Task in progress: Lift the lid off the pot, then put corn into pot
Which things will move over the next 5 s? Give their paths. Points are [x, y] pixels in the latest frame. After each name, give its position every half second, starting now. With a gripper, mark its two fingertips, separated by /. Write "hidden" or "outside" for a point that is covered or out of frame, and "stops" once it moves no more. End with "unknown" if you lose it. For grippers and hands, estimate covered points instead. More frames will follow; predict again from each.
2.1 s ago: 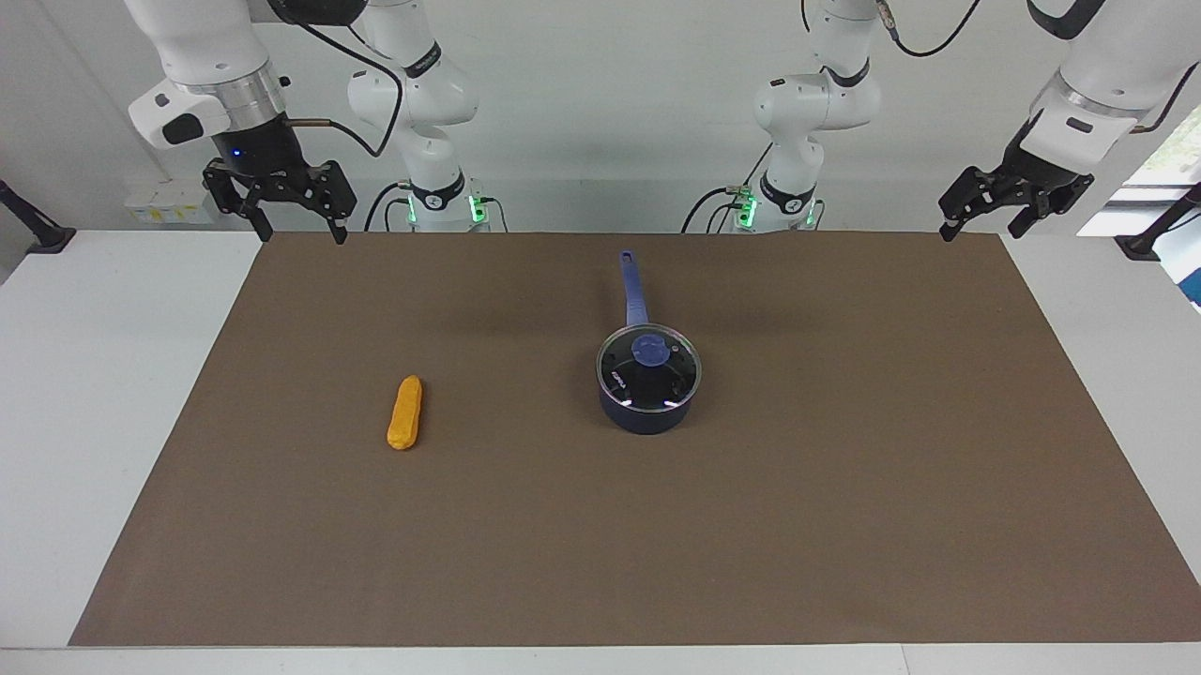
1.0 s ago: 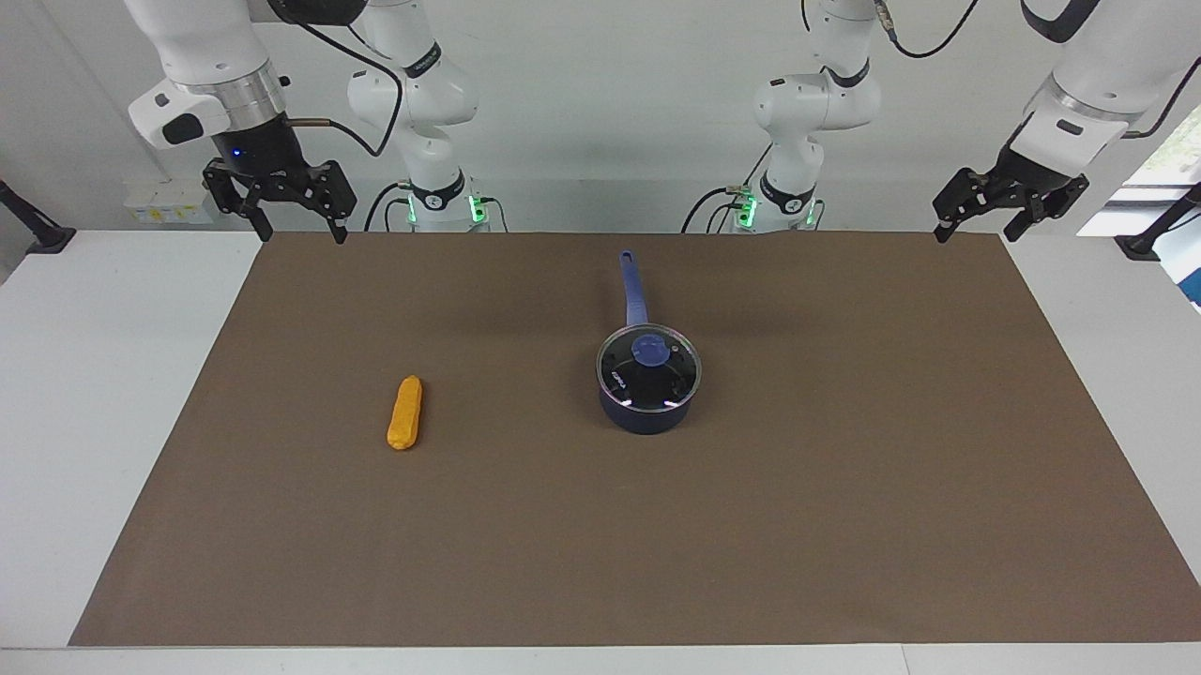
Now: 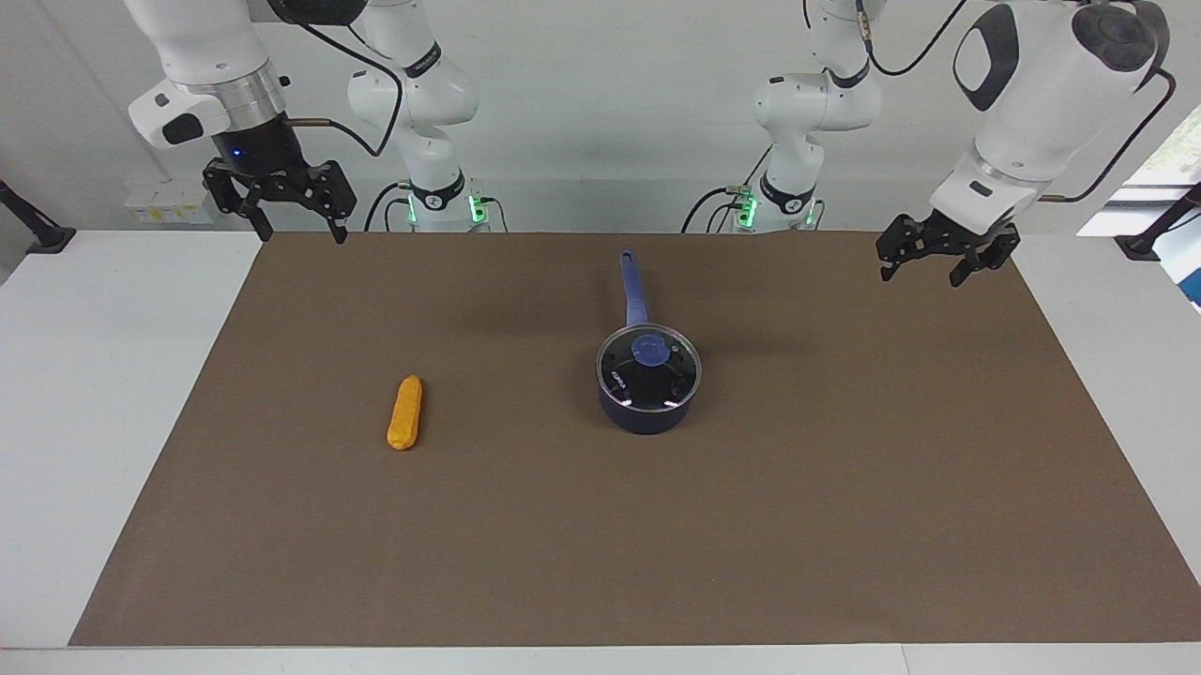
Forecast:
yellow corn cob: [403, 412] [403, 412] [403, 412] [403, 412] [403, 412] [403, 412] [405, 413] [410, 414] [417, 411] [430, 405] [434, 382]
robot's left gripper: [858, 298]/[920, 305] [769, 327]/[827, 339] [672, 316]/[726, 322] [629, 320]/[679, 327] [616, 313]/[666, 318] [609, 320]/[661, 325] [632, 351]/[685, 351] [628, 358]/[681, 359] [627, 358]/[680, 359] [632, 361]/[668, 361] [640, 357]/[675, 357]
robot's right gripper: [269, 237]/[339, 239] [270, 236]/[340, 239] [277, 262]/[345, 266] [320, 335]/[381, 338] [354, 400]/[409, 403] [373, 412]/[418, 413] [394, 416]/[423, 416] [406, 417]/[427, 416] [416, 415]/[438, 413] [423, 407]/[446, 405] [420, 372]/[443, 370]

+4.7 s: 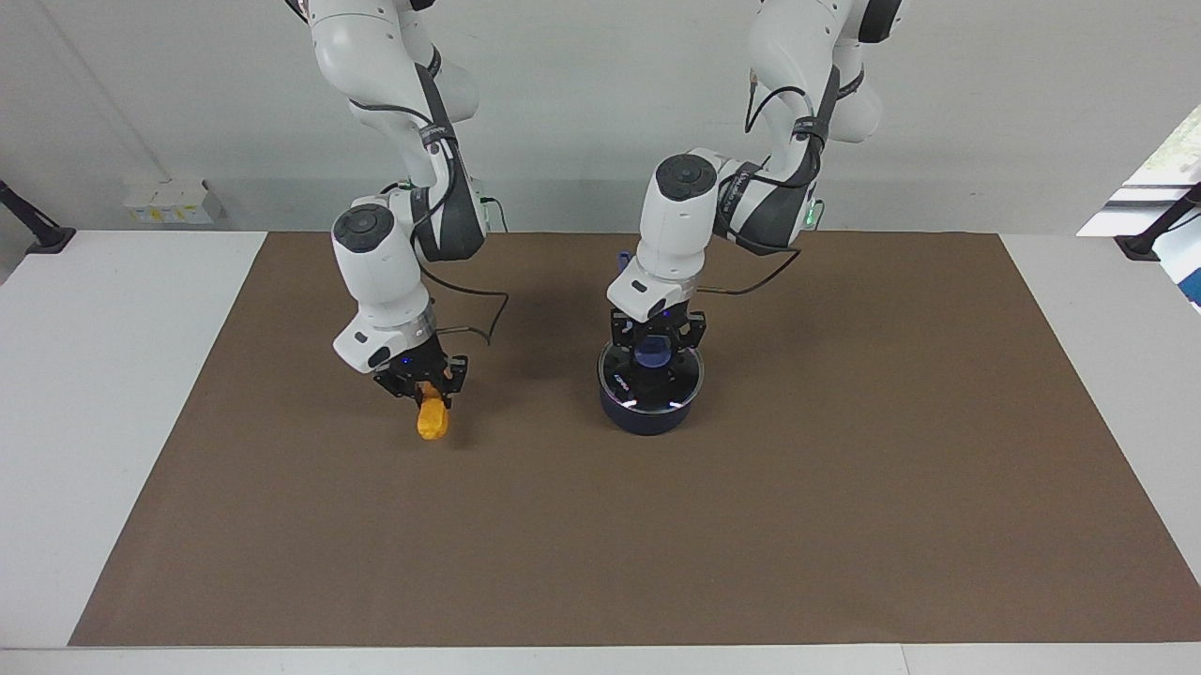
yellow corn cob: [432, 403] [435, 371] [502, 339] [606, 325] [642, 345] [649, 361] [648, 369] [650, 376] [655, 383] stops
glass lid with blue knob: [651, 367] [676, 370] [771, 386] [892, 409] [901, 411] [891, 411] stops
robot's left gripper: [632, 360]/[668, 361] [663, 363]/[699, 362] [779, 386]/[816, 388] [882, 400]/[919, 408] [883, 401]/[916, 409] [881, 400]/[934, 413] [892, 403]/[950, 413] [889, 389]/[948, 389] [903, 315]/[963, 311] [874, 257]/[937, 253] [877, 259]/[939, 254]
robot's right gripper: [419, 399]/[442, 397] [427, 358]/[450, 355] [517, 334]/[540, 331] [598, 329]/[620, 327] [634, 350]/[655, 349] [639, 364]/[661, 363] [637, 377]/[659, 376] [634, 381]/[658, 380] [632, 374]/[675, 373] [539, 356]/[597, 361] [385, 301]/[446, 307]

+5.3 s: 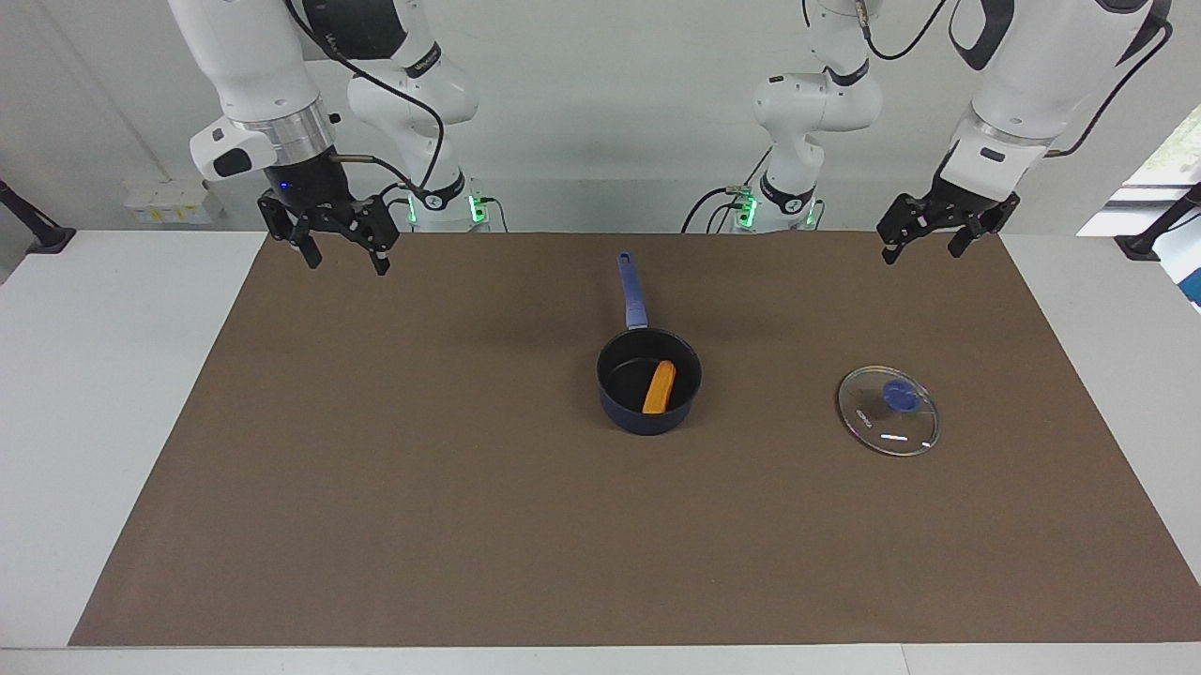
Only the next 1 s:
robot's right gripper: [319, 265]/[382, 271] [296, 228]/[363, 237] [291, 227]/[357, 236]

